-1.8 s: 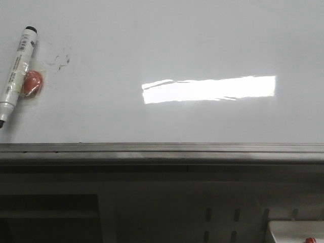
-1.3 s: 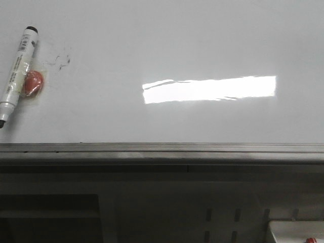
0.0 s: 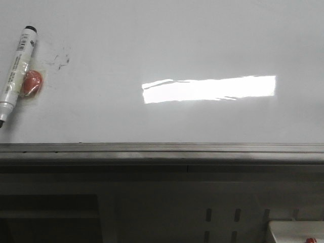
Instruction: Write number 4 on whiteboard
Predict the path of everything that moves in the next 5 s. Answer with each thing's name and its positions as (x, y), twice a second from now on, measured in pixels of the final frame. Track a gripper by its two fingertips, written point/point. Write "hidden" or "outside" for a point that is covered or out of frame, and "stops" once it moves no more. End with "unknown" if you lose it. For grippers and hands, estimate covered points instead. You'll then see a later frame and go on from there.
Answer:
white marker with red magnet: (19, 76) (19, 76) (19, 76) (21, 74) (33, 42) (53, 29) (64, 35) (73, 38) (86, 8) (99, 1) (107, 5)
robot's left gripper: outside outside outside/(21, 55) (23, 97)/(37, 97) (37, 61)/(43, 64) (55, 52)/(57, 62) (58, 57)/(61, 69) (58, 53)/(62, 70) outside outside outside
robot's right gripper: outside outside outside outside outside outside outside (76, 2)/(90, 5) outside outside outside

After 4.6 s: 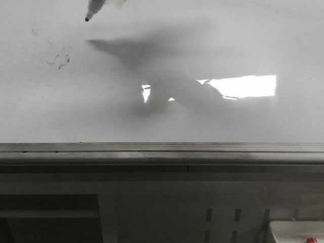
white marker with red magnet: (101, 1) (109, 6) (114, 32) (153, 21) (114, 1) (130, 27) (116, 53) (55, 48) (33, 46) (21, 45) (9, 45)
robot's left gripper: outside outside outside outside outside outside outside (44, 52)/(58, 86) (77, 52)/(84, 63) (76, 57)/(80, 64) (38, 59)/(45, 57)
robot's right gripper: outside outside (114, 15)/(122, 14) (149, 0)/outside outside (127, 15)/(134, 13) (108, 39)/(117, 37) (38, 11)/(51, 9) (38, 14)/(51, 11) (38, 12)/(54, 9) outside

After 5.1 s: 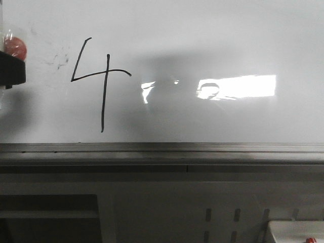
white marker with red magnet: (4, 50) (20, 73) (21, 78) (22, 77) (23, 77) (23, 77) (23, 77) (23, 77) (23, 77) (22, 77) (19, 77)
robot's left gripper: (28, 62)/(35, 59) (42, 89)/(49, 86) (28, 85)/(56, 73) outside outside outside outside outside outside stops

